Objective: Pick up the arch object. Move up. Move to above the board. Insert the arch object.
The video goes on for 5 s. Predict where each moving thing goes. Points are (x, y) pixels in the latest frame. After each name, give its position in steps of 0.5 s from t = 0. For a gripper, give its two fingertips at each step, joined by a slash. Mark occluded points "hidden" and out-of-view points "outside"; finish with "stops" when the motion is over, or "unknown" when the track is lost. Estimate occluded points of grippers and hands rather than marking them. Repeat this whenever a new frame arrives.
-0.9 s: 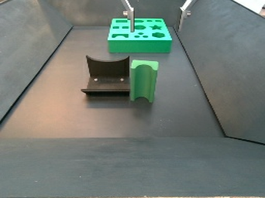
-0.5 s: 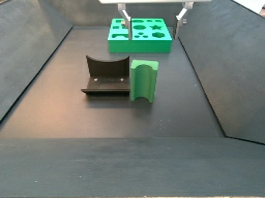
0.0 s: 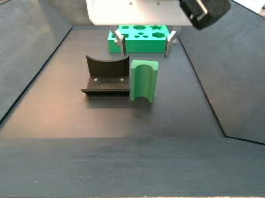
green arch block: (144, 81) (144, 81) (148, 81) (152, 81) (152, 76) (153, 71) (161, 59) (176, 35) (184, 12) (177, 0) hidden
gripper: (126, 56)/(163, 57) (132, 68)/(167, 69) (135, 77)/(168, 78) (144, 77)/(159, 77) (144, 77)/(159, 78) (144, 72)/(160, 73) (150, 55)/(168, 56) (163, 31)/(185, 31) outside outside outside

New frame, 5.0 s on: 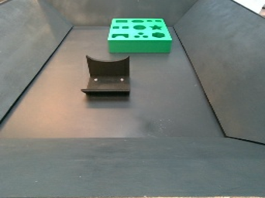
green arch block: hidden hidden hidden hidden hidden (126, 0) (125, 2) (124, 4) (121, 12) (120, 19) (120, 23)
gripper: outside outside outside outside outside outside outside outside (114, 9)/(124, 8) (114, 14)/(124, 14) (114, 17)/(124, 16)

